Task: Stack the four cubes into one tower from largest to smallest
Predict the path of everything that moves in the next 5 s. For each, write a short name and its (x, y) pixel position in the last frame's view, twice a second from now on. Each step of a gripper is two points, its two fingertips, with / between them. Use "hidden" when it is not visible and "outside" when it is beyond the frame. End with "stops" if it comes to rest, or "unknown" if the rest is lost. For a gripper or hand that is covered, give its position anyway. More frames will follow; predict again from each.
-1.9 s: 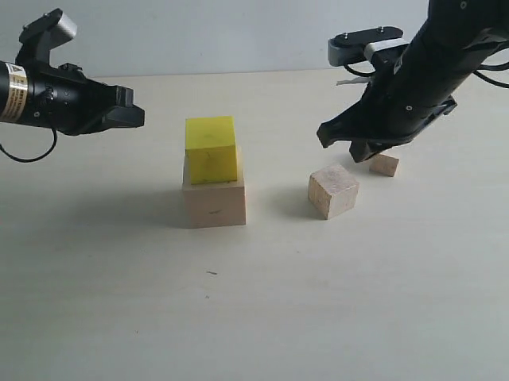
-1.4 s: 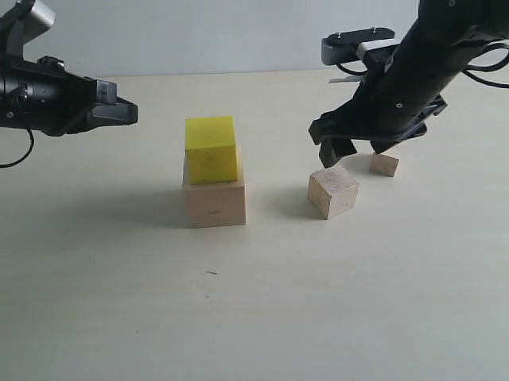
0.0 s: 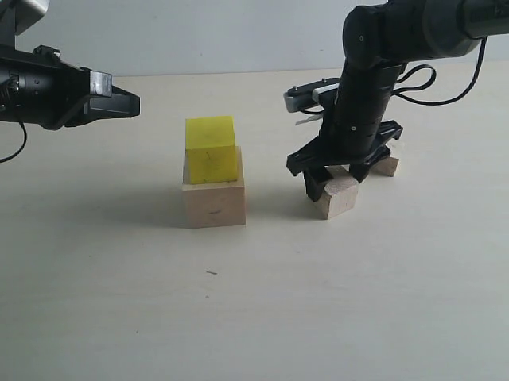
medium wooden cube: (334, 191) (340, 198) (340, 57) (297, 29) (243, 51) (204, 71) (208, 70) (210, 69) (209, 70) (199, 75) (193, 85)
robot's left gripper: (142, 107)/(142, 107) (142, 107)/(142, 107) (146, 106)/(146, 106) (81, 73)/(81, 73) (76, 79)/(76, 79) (80, 81)/(81, 81) (81, 81)/(81, 81) (81, 81)/(82, 81) (83, 82)/(83, 82) (94, 90)/(95, 90) (94, 90)/(95, 90)
robot's right gripper: (313, 199)/(353, 183) (322, 203)/(353, 189) (326, 57)/(356, 34) (278, 31)/(300, 8) (230, 60)/(248, 30) (188, 83)/(204, 48) (197, 79)/(216, 45) (196, 79)/(217, 45) (191, 79)/(216, 48) (185, 82)/(207, 50) (176, 105)/(201, 76)

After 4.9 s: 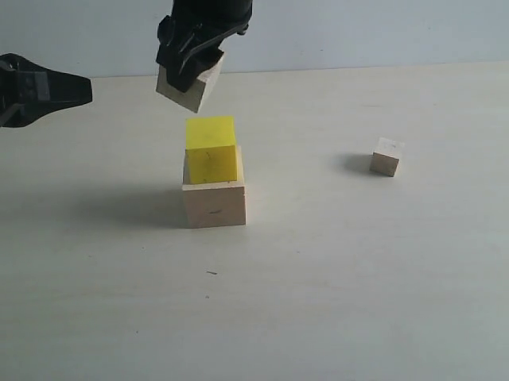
medium wooden cube: (189, 81) (207, 102) (218, 98) (207, 97) (195, 96) (190, 94) (193, 89) (196, 84) (205, 94) (213, 109) (216, 115)
robot's right gripper: (175, 91)/(198, 60) (188, 110)/(216, 82) (200, 104)/(230, 78) (143, 96)/(190, 94) (140, 94)/(187, 94) (180, 85)/(229, 88) (170, 79)/(218, 86) (167, 84)/(215, 85) (183, 105)/(231, 103) (187, 114)/(234, 113) (187, 114)/(234, 113)

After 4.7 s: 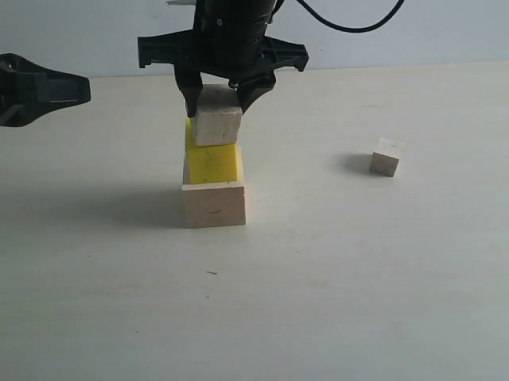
medium wooden cube: (216, 115) (216, 115) (216, 115) (215, 116) (214, 117) (213, 118) (212, 119) (210, 119) (210, 119) (208, 119) (205, 119)
robot's right gripper: (187, 114)/(234, 113) (187, 114)/(234, 113) (186, 114)/(235, 113) (174, 108)/(237, 108) (225, 11)/(239, 9) (276, 46)/(277, 46) (260, 111)/(260, 111) (239, 114)/(239, 114) (240, 115)/(240, 115) (235, 125)/(236, 125) (232, 122)/(233, 122)

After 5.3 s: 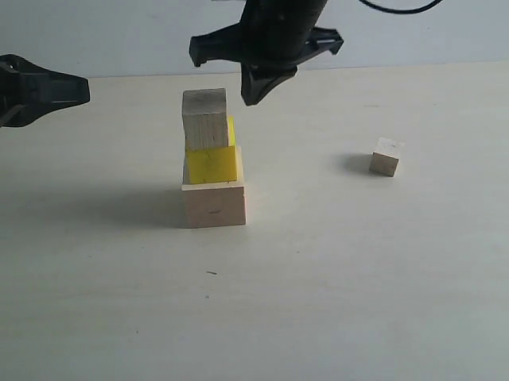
robot's right gripper: (245, 100)/(246, 100) (337, 57)/(338, 57) (393, 103)/(394, 103) (414, 108)/(442, 91) (395, 109)/(430, 115) (369, 113)/(409, 119) (368, 137)/(406, 145) (372, 136)/(408, 148) (373, 133)/(409, 144) (370, 140)/(406, 151) (372, 140)/(408, 151)

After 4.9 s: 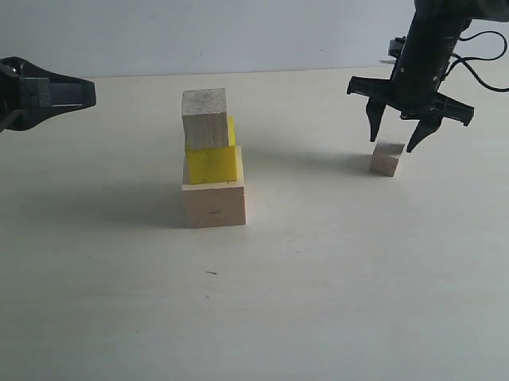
small wooden cube: (387, 157) (387, 157) (392, 148) (414, 94) (377, 29) (342, 3) (327, 14) (274, 63) (268, 54) (262, 45) (241, 48)
robot's left gripper: (98, 93)/(98, 93) (98, 93)/(98, 93) (98, 93)/(98, 93) (98, 93)/(98, 93) (79, 80)/(80, 80) (51, 81)/(52, 81) (47, 97)/(48, 97) (40, 88)/(41, 88) (38, 84)/(39, 84) stops
robot's right gripper: (373, 140)/(408, 151) (370, 150)/(406, 161) (372, 153)/(402, 159) (426, 89)/(456, 93) (353, 7)/(368, 13) outside/(348, 3) (317, 9)/outside (273, 68)/(282, 47) (266, 33)/(277, 8) (259, 42)/(269, 18) (252, 53)/(260, 31)

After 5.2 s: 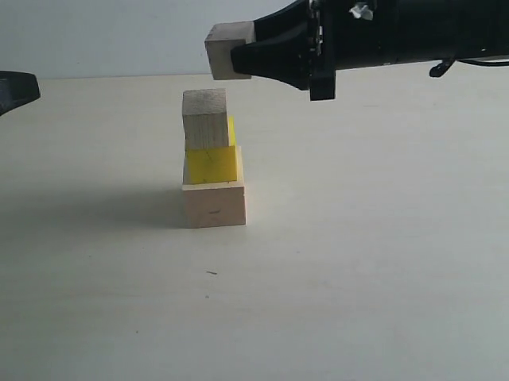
small wooden cube: (231, 51) (222, 48) (219, 56) (210, 51) (203, 70) (199, 73) (198, 77) stops
robot's right gripper: (228, 60)/(237, 37) (220, 60)/(231, 37) (217, 66)/(227, 44) (213, 75)/(219, 51) (195, 86)/(204, 61) (199, 82)/(209, 58) (192, 76)/(200, 50) (195, 94)/(200, 67) stops

